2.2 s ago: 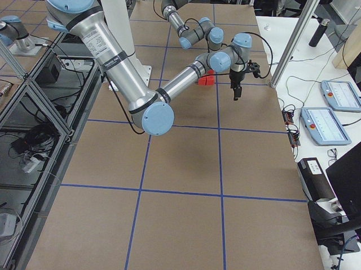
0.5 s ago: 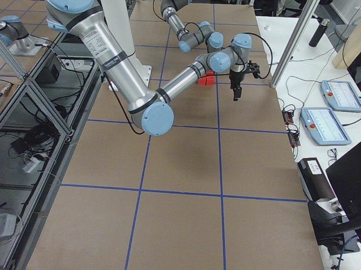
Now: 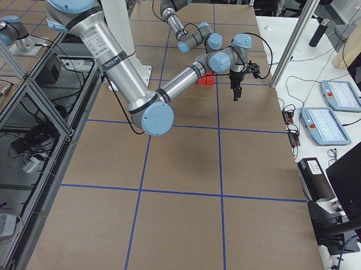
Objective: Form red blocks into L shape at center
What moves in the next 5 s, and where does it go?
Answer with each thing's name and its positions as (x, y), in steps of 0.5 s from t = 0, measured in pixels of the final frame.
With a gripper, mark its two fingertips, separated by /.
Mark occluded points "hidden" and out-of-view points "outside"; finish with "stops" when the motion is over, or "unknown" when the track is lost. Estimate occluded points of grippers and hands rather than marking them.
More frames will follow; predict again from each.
robot's left gripper: (204, 73)/(211, 74) (204, 73)/(211, 75) (204, 73)/(211, 75) (204, 73)/(211, 75) (204, 73)/(211, 75) (203, 73)/(211, 75) (200, 72)/(212, 75) (202, 68)/(213, 70) (203, 62)/(215, 66) (200, 65)/(208, 68) (202, 67)/(203, 68)

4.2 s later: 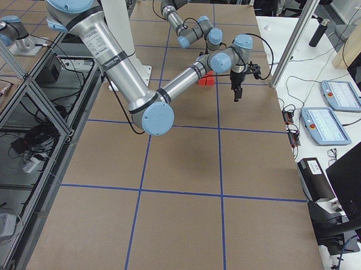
robot's left gripper: (202, 62)/(213, 66) (201, 66)/(205, 68) (203, 68)/(203, 68) (204, 67)/(204, 67) (205, 68)/(205, 68) (205, 68)/(206, 69) (206, 69)/(206, 69) (205, 69)/(206, 69) (205, 69)/(205, 69) (203, 68)/(203, 68) (200, 61)/(200, 61)

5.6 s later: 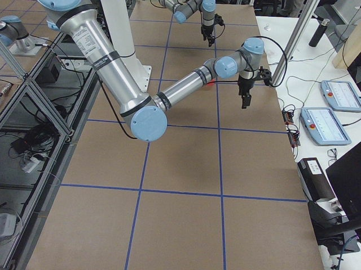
robot's left gripper: (205, 40)/(209, 45) (212, 17)/(213, 25) outside/(212, 7) outside outside stops
robot's right gripper: (240, 96)/(244, 109) (240, 111)/(243, 125) (233, 124)/(235, 139) (222, 139)/(223, 156) (209, 150)/(209, 169) (208, 151)/(208, 170) (200, 161)/(199, 180) (197, 164)/(197, 184) stops

